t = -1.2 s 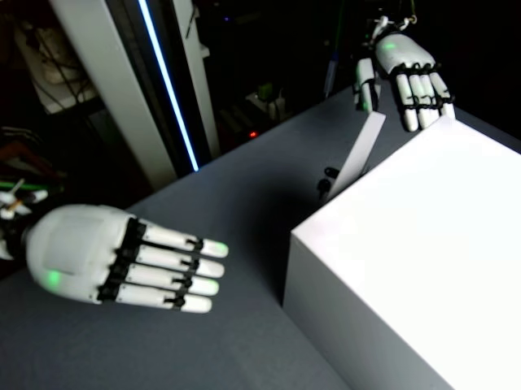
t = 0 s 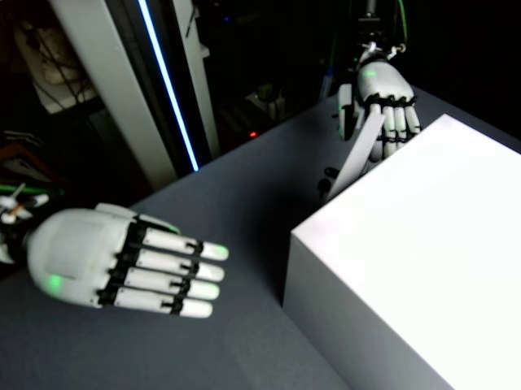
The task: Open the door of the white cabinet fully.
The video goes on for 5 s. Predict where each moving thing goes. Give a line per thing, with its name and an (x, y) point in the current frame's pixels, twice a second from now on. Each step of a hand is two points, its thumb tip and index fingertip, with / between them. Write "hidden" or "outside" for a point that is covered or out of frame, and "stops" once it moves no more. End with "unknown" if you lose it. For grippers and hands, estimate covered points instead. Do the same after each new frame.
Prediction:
white cabinet door: (343, 197) (339, 195) (336, 194) (317, 192) (307, 191) (300, 191) (284, 195) (273, 198) (266, 201) (257, 205) (255, 206)
right robot hand: (345, 138)/(375, 160) (342, 141)/(371, 162) (339, 143)/(366, 164) (326, 144)/(344, 167) (315, 149)/(333, 174) (305, 156)/(322, 183) (291, 161)/(305, 189) (276, 164)/(282, 189) (264, 168)/(266, 190) (256, 171)/(254, 192) (255, 170)/(252, 191)

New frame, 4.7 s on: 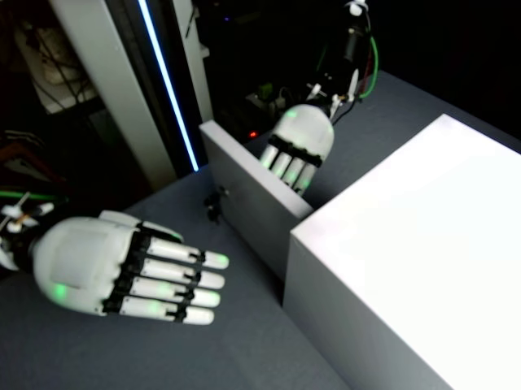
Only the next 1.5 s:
right robot hand: (252, 172)/(250, 193) (256, 168)/(253, 189) (261, 163)/(257, 185) (297, 154)/(300, 175)

